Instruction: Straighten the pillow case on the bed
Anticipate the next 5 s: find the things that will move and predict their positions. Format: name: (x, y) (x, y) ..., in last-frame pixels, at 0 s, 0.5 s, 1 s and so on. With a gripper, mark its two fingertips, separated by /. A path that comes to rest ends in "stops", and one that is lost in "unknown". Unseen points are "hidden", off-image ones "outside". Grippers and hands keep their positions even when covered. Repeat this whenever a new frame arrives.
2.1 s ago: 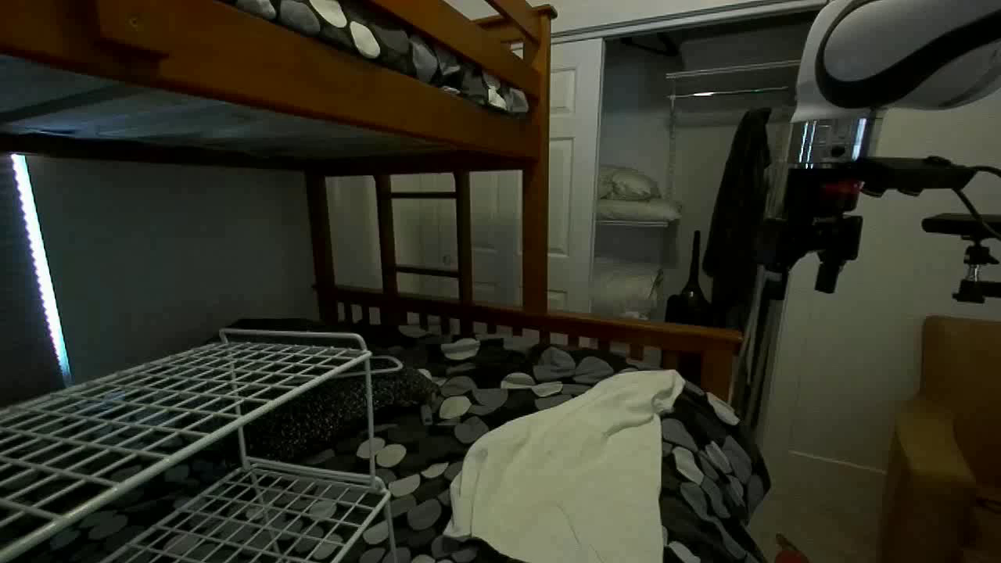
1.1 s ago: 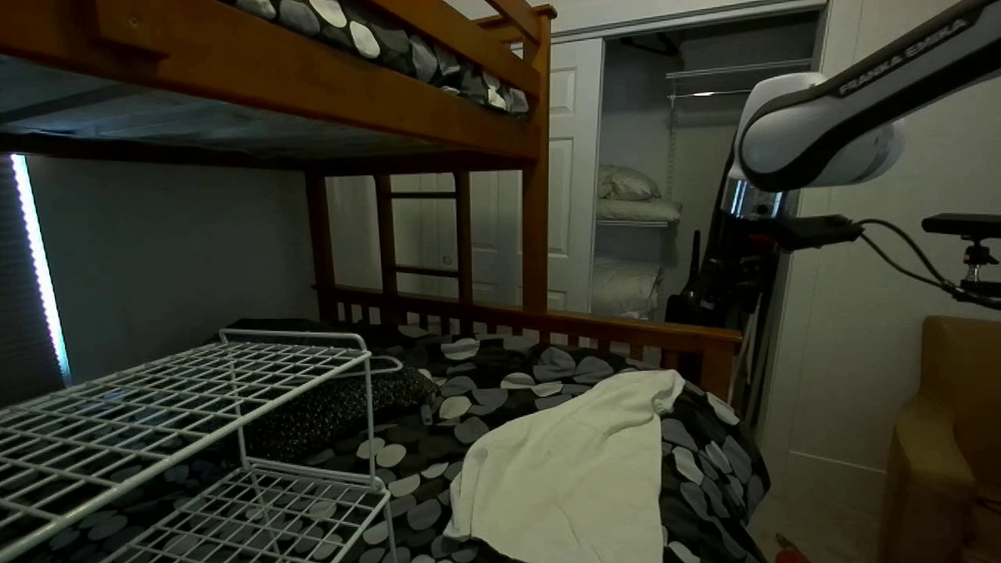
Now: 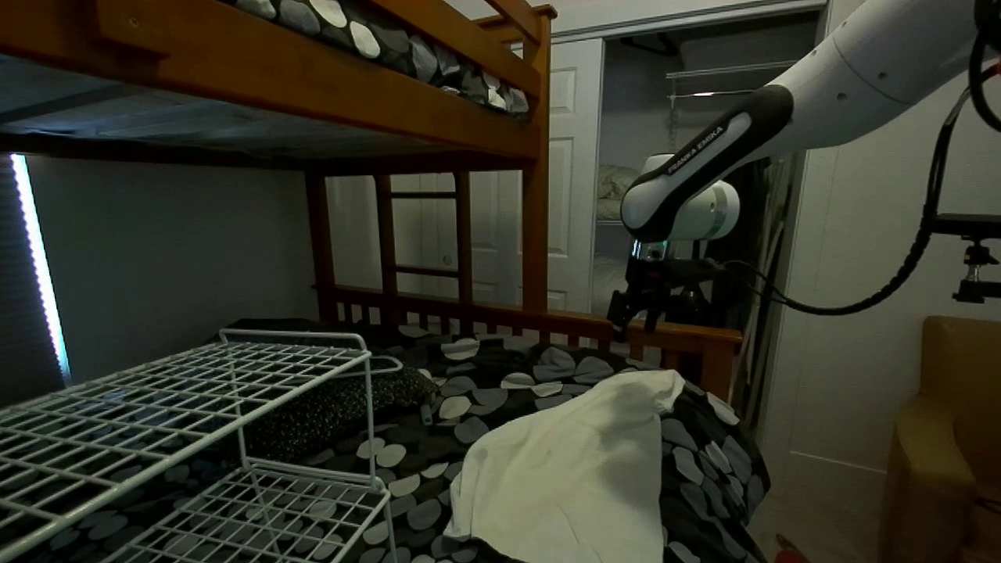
gripper: (648, 332)/(620, 342) (645, 333)/(617, 343) (624, 337)/(597, 347) (598, 354)/(572, 365) (588, 373)/(563, 384) (583, 381)/(559, 392) (581, 390)/(557, 402) (583, 402)/(560, 415) (594, 398)/(571, 411) (616, 391)/(589, 405) (640, 398)/(611, 414)

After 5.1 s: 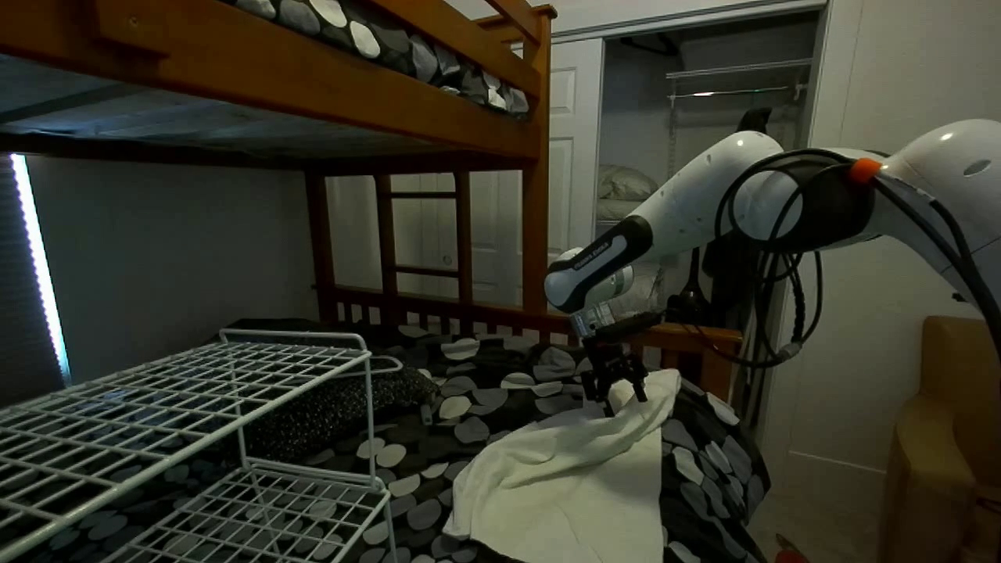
gripper: (643, 400)/(614, 416) (655, 415)/(625, 432) (656, 410)/(624, 427) (633, 368)/(598, 378) (614, 402)/(576, 409) (613, 407)/(576, 414) (614, 411)/(590, 415) (600, 402)/(597, 403) (601, 379)/(600, 379) (630, 383)/(628, 383) (628, 394)/(626, 393)

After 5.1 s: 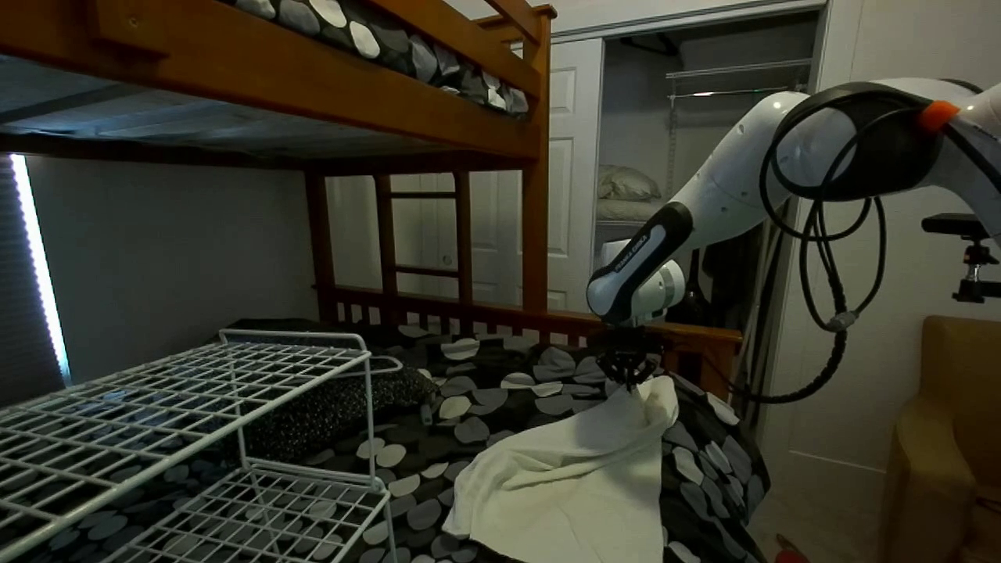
gripper: (629, 396)/(627, 396) (628, 398)/(626, 398) (632, 403)/(630, 403) (646, 411)/(644, 411) (637, 425)/(635, 424) (639, 423)/(637, 422) (659, 431)/(657, 430) (661, 445)/(658, 443) (677, 433)/(649, 420) (685, 400)/(641, 387) (676, 381)/(632, 374)

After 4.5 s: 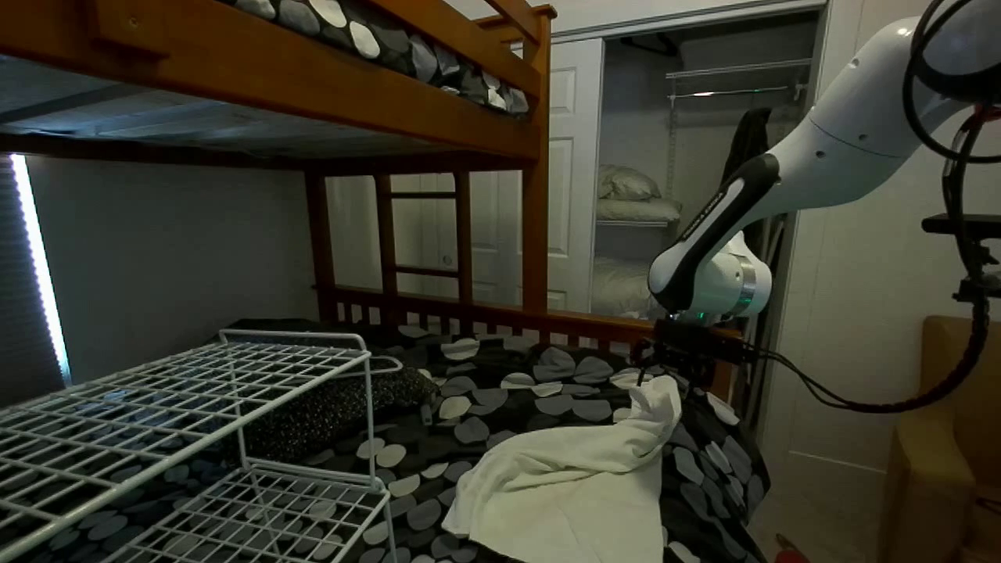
gripper: (684, 399)/(641, 386) (675, 381)/(631, 374) (675, 383)/(631, 377) (670, 401)/(630, 396) (672, 411)/(639, 404) (665, 413)/(645, 406) (664, 412)/(650, 408) (655, 414)/(641, 408) (646, 416)/(637, 410) (644, 413)/(635, 406) (640, 409)/(632, 402)

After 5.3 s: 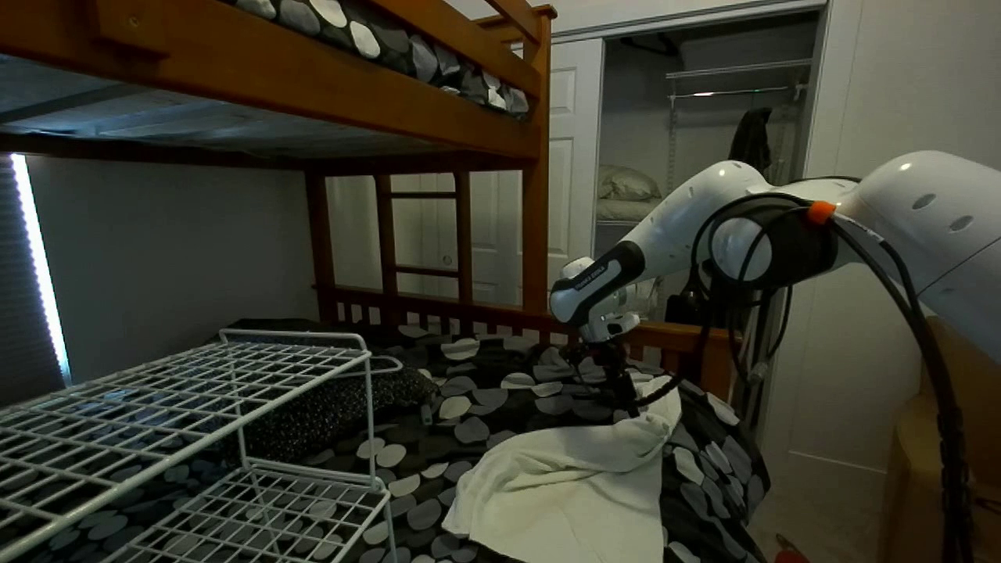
white pillow case: (574, 480) (574, 480) (574, 480) (574, 478) (574, 472) (573, 464) (571, 456) (566, 449) stops
gripper: (637, 415)/(629, 408) (637, 420)/(632, 415) (636, 420)/(634, 418) (631, 410)/(631, 410) (594, 352)/(594, 352) (566, 328)/(566, 328) (557, 324)/(557, 323) (526, 308)/(526, 307) (524, 299)/(524, 299) stops

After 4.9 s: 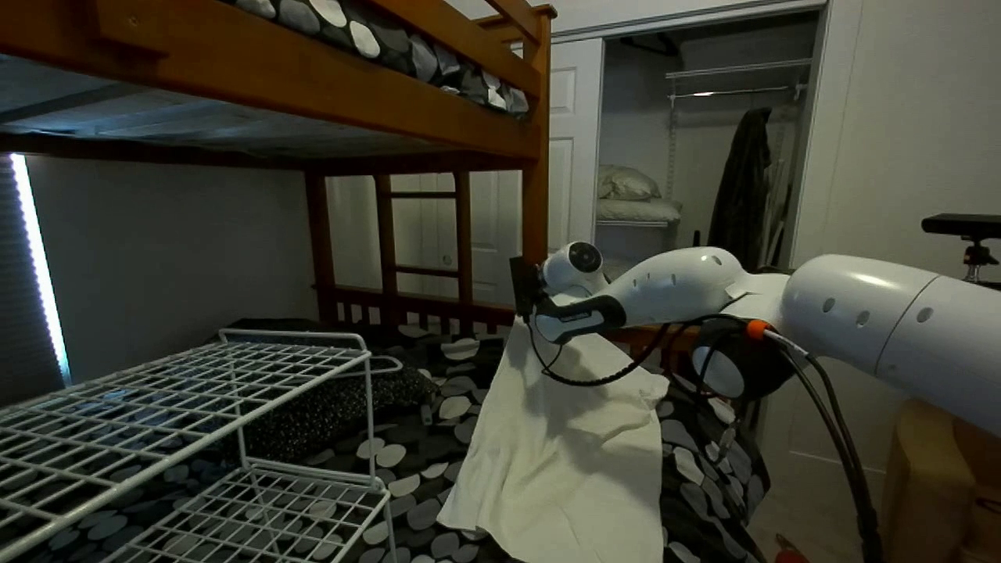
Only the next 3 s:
gripper: (529, 293)/(529, 292) (512, 304)/(510, 292) (520, 306)/(511, 281) (544, 288)/(529, 270) (573, 279)/(549, 270) (635, 244)/(597, 240) (663, 229)/(621, 226)

